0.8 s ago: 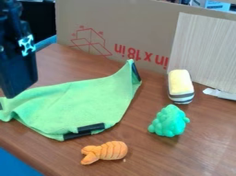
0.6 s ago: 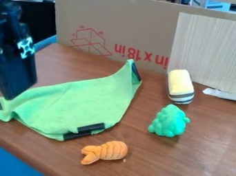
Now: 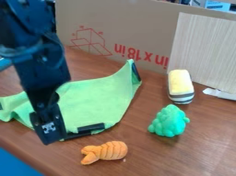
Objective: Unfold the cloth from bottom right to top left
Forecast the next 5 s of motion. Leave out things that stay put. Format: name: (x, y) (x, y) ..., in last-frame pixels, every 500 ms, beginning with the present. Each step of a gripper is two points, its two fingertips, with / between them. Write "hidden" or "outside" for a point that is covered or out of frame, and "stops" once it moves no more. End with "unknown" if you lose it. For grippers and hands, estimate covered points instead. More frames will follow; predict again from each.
green cloth with black tape: (76, 104) (76, 104) (76, 104) (76, 104) (76, 104) (76, 104) (76, 104) (75, 102) (72, 97) (69, 91) (67, 87)
black robot gripper: (55, 141)/(48, 124) (70, 137)/(64, 124) (75, 136)/(70, 124) (79, 136)/(75, 125) (84, 141)/(81, 129) (87, 145)/(84, 130) (86, 143)/(83, 126) (79, 113)/(75, 100) (66, 72)/(62, 65) (60, 53)/(57, 49) (59, 43)/(56, 40)

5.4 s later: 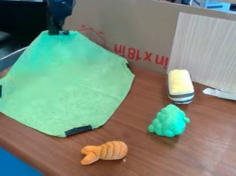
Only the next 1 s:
green cloth with black tape: (64, 85) (65, 88) (66, 91)
black robot gripper: (59, 35)/(55, 32) (58, 39)/(54, 35) (57, 42)/(53, 36)

